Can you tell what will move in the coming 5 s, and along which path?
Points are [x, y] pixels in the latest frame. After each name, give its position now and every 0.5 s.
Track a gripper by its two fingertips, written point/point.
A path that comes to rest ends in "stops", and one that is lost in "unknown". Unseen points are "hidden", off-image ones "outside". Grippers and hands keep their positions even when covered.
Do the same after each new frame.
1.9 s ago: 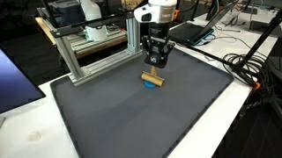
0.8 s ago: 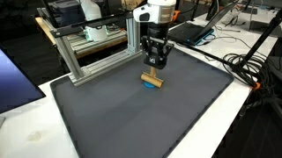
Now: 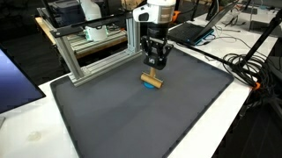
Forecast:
wooden hand roller: [152, 77] [152, 78] [152, 78] [151, 78] [151, 79] [150, 80] [150, 81] [150, 81] [150, 81] [146, 83] [141, 88]
gripper: [149, 61]/[157, 65] [149, 61]/[157, 65] [149, 62]/[157, 65] [148, 62]/[156, 66] [147, 63]/[155, 67] [146, 64]/[154, 68] [145, 65]/[153, 69] [145, 65]/[153, 69] [144, 66]/[153, 70] [143, 65]/[151, 69] [135, 69]/[144, 74]

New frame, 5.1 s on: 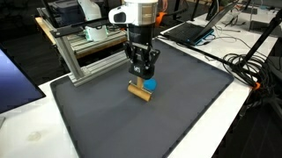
wooden hand roller: [140, 89] [148, 74] [151, 73] [152, 72] [153, 75] [152, 80] stops
gripper: [135, 69]/[144, 73] [142, 53]/[153, 54] [150, 49]/[161, 48] [150, 52]/[159, 51] [150, 59]/[158, 56] [152, 64]/[158, 61] [152, 64]/[158, 60] [151, 65]/[156, 61] stops

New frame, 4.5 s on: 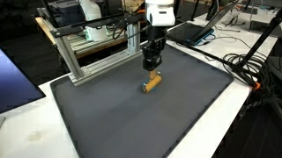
wooden hand roller: [152, 81] [152, 80] [151, 79] [150, 79] [150, 78] [148, 77] [140, 73] [141, 71] [147, 67] [150, 73] [151, 78]
gripper: [150, 65]/[156, 61] [150, 65]/[155, 60] [149, 64]/[154, 60] [148, 64]/[154, 60] [148, 63]/[153, 59] [146, 62]/[152, 58] [140, 60]/[146, 56] [140, 58]/[146, 55] [146, 53]/[152, 49] [148, 60]/[155, 56] [150, 64]/[156, 60]

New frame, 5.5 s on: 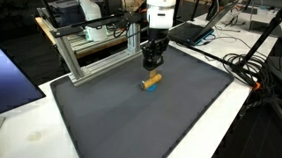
wooden hand roller: [152, 79] [154, 80] [156, 81] [156, 82] [152, 79] [149, 77] [145, 74] [142, 73] [143, 70] [143, 60] [140, 44]
gripper: [151, 65]/[157, 61] [153, 66]/[160, 63] [154, 68]/[161, 64] [155, 68]/[162, 64] [152, 66]/[158, 62] [150, 65]/[156, 61] [145, 63]/[152, 59] [144, 62]/[150, 58] [143, 59]/[150, 56] [142, 45]/[150, 42] [135, 23]/[143, 21]

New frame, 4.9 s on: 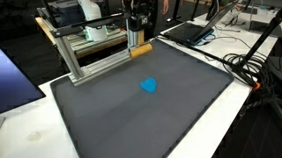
wooden hand roller: [141, 46] [132, 35] [125, 31] [121, 32] stops
gripper: [136, 25]/[145, 23] [126, 13]/[135, 11] [119, 11]/[127, 9] [115, 15]/[122, 14] [114, 15]/[122, 13] [114, 14]/[127, 11] [113, 14]/[126, 12] [112, 14]/[125, 12] [112, 10]/[126, 9] [112, 4]/[128, 4] [121, 1]/outside

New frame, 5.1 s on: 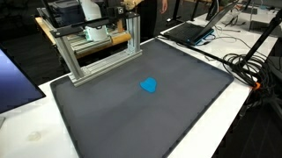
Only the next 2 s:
gripper: [122, 2]/outside [127, 10]/[140, 7] [125, 12]/[138, 9] [137, 9]/[150, 5] [145, 18]/[160, 13]

